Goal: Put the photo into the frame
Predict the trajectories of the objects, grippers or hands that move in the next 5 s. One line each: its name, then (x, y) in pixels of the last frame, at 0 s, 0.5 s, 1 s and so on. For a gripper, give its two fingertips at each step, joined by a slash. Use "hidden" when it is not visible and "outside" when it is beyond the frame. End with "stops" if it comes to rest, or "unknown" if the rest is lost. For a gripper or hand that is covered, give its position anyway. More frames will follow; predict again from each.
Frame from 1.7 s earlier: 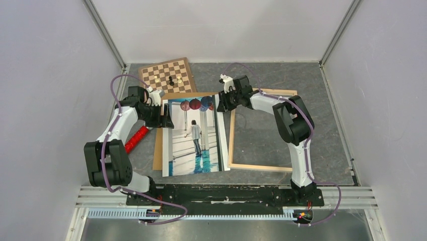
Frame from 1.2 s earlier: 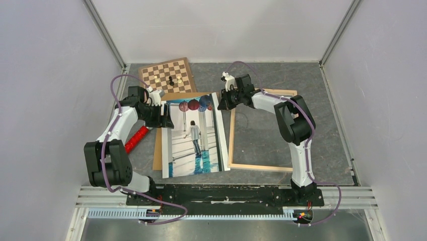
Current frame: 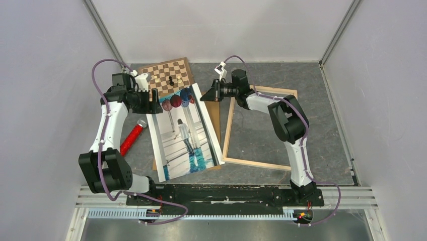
photo print: (185, 132) (185, 129) (185, 124) (188, 117) (192, 115) (198, 118) (204, 120) (208, 121) (211, 122) (215, 123) (219, 120)
robot's left gripper: (149, 110)/(162, 111) (145, 103)/(159, 104) (139, 101)/(152, 103) (144, 101)/(155, 104) (147, 97)/(157, 100) (155, 85)/(165, 91) (164, 76)/(173, 87) (184, 74)/(189, 92) (193, 80)/(195, 99) (199, 89)/(199, 96) (201, 93)/(201, 93)
robot's right gripper: (201, 99)/(201, 99) (205, 97)/(205, 97) (206, 94)/(206, 94) (206, 89)/(206, 89) (208, 89)/(209, 89) (211, 94)/(211, 93) (214, 91)/(214, 91) (218, 93)/(218, 92) (221, 96)/(221, 95) (226, 96)/(226, 96) (229, 96)/(230, 95)

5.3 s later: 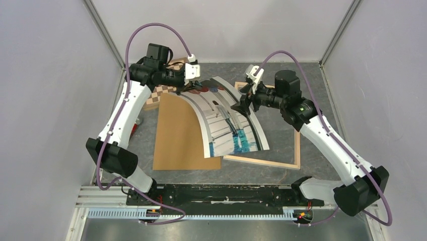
photo print: (223, 114) (229, 108) (241, 99) (262, 84) (287, 90) (287, 97) (282, 100) (280, 104) (280, 104) (280, 107) (281, 109)
robot's left gripper: (202, 88)/(202, 88) (204, 83)/(204, 83) (205, 78)/(205, 78) (200, 47)/(209, 61) (205, 73)/(217, 79) (241, 87)/(253, 86) (254, 99)/(266, 90) (258, 99)/(269, 88) (258, 99)/(268, 87) (259, 99)/(268, 87) (263, 100)/(269, 93)
robot's right gripper: (231, 106)/(240, 91) (245, 114)/(253, 102) (251, 108)/(252, 107) (279, 88)/(279, 88) (304, 92)/(304, 92) (296, 103)/(296, 102) (285, 104)/(285, 104) (279, 110)/(280, 110) (276, 112)/(276, 112) (273, 112)/(273, 112) (270, 113)/(270, 113)

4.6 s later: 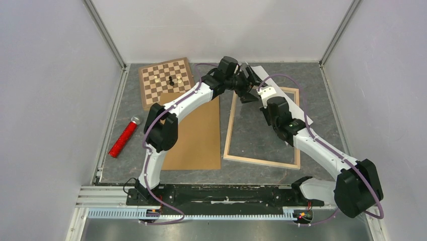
photo print: (280, 107) (281, 109) (282, 111) (282, 112) (274, 117) (270, 123) (267, 124) stops
robot's left gripper: (259, 99)/(268, 87) (263, 100)/(268, 94) (262, 103)/(264, 101) (261, 105)/(261, 105) (254, 108)/(254, 108) (243, 117)/(243, 117) (240, 113)/(240, 113) (237, 112)/(237, 112) (238, 111)/(238, 111) stops
robot's right gripper: (272, 112)/(272, 112) (270, 113)/(271, 113) (270, 113)/(271, 113) (265, 115)/(274, 110) (267, 108)/(284, 101) (277, 106)/(295, 101) (276, 109)/(294, 104) (279, 111)/(296, 106) (288, 114)/(304, 112) (294, 121)/(305, 120) (297, 119)/(306, 120)

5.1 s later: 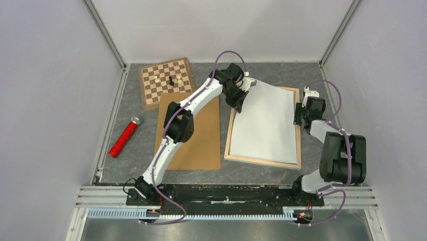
robot's left gripper: (241, 112)/(241, 112) (242, 113)/(242, 113) (242, 114)/(242, 114) (241, 112)/(241, 112) (241, 113)/(241, 113) (239, 112)/(241, 113) (237, 110)/(242, 115) (234, 105)/(241, 112) (230, 103)/(238, 110) (221, 100)/(229, 106) (213, 99)/(222, 105)
robot's right gripper: (298, 119)/(307, 120) (301, 117)/(309, 118) (299, 115)/(307, 116) (299, 115)/(306, 116) (299, 115)/(306, 116) (300, 114)/(307, 115) (300, 112)/(308, 113) (299, 111)/(307, 112) (292, 109)/(300, 109) (273, 115)/(282, 113) (271, 119)/(278, 115)

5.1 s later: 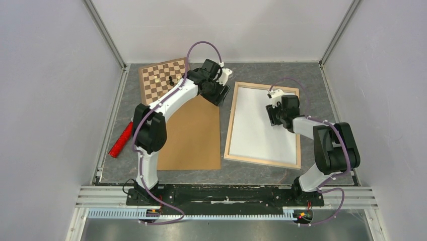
robot's left gripper: (213, 99)/(222, 105) (214, 101)/(222, 106) (214, 101)/(223, 107) (214, 102)/(223, 108) (214, 101)/(223, 107) (214, 102)/(223, 108) (214, 102)/(223, 108) (214, 102)/(222, 108) (213, 102)/(222, 107) (189, 103)/(201, 107) (162, 112)/(176, 115)
robot's right gripper: (271, 118)/(279, 115) (271, 117)/(279, 115) (272, 117)/(280, 115) (272, 117)/(280, 115) (272, 117)/(280, 115) (271, 117)/(280, 116) (271, 117)/(279, 116) (270, 117)/(279, 115) (271, 104)/(284, 102) (262, 99)/(280, 94) (223, 102)/(238, 92)

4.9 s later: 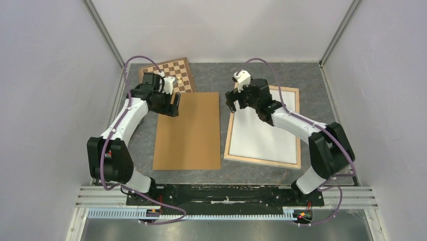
robot's left gripper: (164, 111)/(178, 114) (150, 118)/(163, 118) (155, 122)/(165, 120) (161, 121)/(170, 119) (163, 120)/(170, 118) (163, 120)/(165, 118) (163, 119)/(164, 116) (164, 122)/(166, 119) (165, 118)/(167, 115) (167, 117)/(167, 115) (172, 114)/(172, 112)
robot's right gripper: (227, 102)/(242, 92) (210, 110)/(223, 100) (210, 116)/(222, 107) (209, 119)/(221, 111) (209, 119)/(220, 110) (209, 118)/(220, 110) (208, 118)/(220, 110) (209, 118)/(220, 110) (209, 117)/(221, 109) (209, 117)/(221, 109) (205, 117)/(217, 108)

